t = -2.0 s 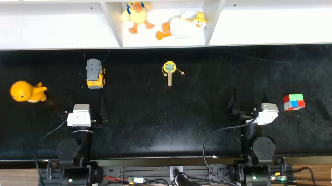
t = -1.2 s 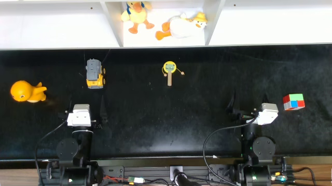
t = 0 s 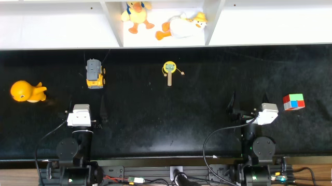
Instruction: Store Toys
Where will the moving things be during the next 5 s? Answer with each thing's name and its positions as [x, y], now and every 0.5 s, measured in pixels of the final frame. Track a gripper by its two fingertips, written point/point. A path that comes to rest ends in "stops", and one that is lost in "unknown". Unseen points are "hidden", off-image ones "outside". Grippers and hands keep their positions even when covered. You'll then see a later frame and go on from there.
robot's left gripper: [73, 95]/[102, 96] [73, 96]/[102, 96] [67, 99]/[97, 98] [68, 114]/[99, 114] [62, 112]/[93, 111] [55, 108]/[82, 105] [34, 113]/[62, 109] [9, 116]/[39, 111] [3, 112]/[33, 110] [2, 104]/[30, 103] [2, 97]/[30, 97]

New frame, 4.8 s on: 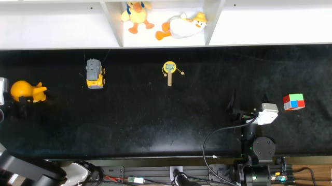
orange dinosaur toy: [28, 91] [28, 91] [28, 91] [27, 91] [24, 76] [21, 61] [18, 46] [22, 36] [25, 33] stops
robot's left gripper: [4, 98]/[32, 98] [3, 98]/[31, 97] [6, 91]/[33, 91] [14, 92]/[25, 92] [18, 92]/[22, 92] [11, 70]/[14, 70] [7, 47]/[10, 47] [12, 37]/[15, 37] [16, 35]/[19, 34] [18, 33]/[21, 33] [18, 33]/[21, 33]

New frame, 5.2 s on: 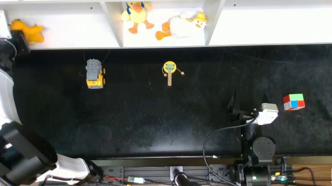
robot's left gripper: [18, 33]/[22, 32] [18, 32]/[21, 32] [20, 29]/[23, 28] [8, 31]/[36, 25] [10, 31]/[37, 26] [9, 42]/[37, 35] [18, 67]/[49, 61] [69, 82]/[95, 81] [80, 78]/[104, 76] [83, 77]/[106, 75] [81, 76]/[105, 74]

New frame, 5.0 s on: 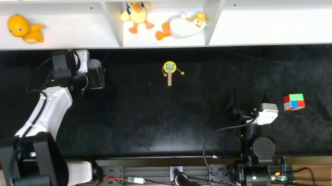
grey and yellow toy truck: [95, 74] [93, 74] [86, 65] [81, 51] [81, 34] [87, 28] [87, 25] stops
robot's left gripper: [81, 76]/[105, 74] [86, 74]/[97, 73] [82, 70]/[94, 69] [74, 57]/[87, 56] [73, 34]/[86, 33] [79, 28]/[92, 27] [73, 25]/[98, 23] [68, 39]/[94, 37] [62, 79]/[91, 77] [62, 90]/[94, 89] [71, 96]/[100, 96]

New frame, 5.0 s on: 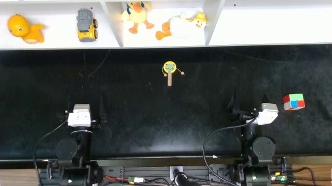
robot's right gripper: [237, 91]/[265, 94] [237, 91]/[265, 94] [237, 91]/[265, 94] [226, 93]/[253, 94] [204, 84]/[233, 86] [186, 93]/[214, 92] [175, 103]/[201, 98] [169, 78]/[195, 78] [159, 79]/[183, 78] [160, 82]/[183, 81] [161, 84]/[183, 82]

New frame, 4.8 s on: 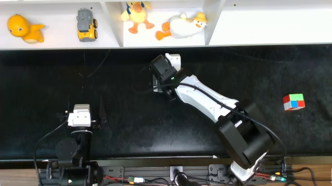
yellow rattle drum with wooden handle: hidden hidden hidden hidden hidden [240, 53] [232, 33] [228, 25] [226, 22] stops
robot's right gripper: [162, 82]/[184, 80] [168, 83]/[174, 82] [170, 86]/[172, 86] [198, 88]/[201, 88] [241, 82]/[244, 82] [239, 70]/[242, 70] [235, 45]/[237, 45] [229, 35]/[232, 35] [222, 37]/[239, 33] [225, 60]/[251, 56] [231, 80]/[259, 76]

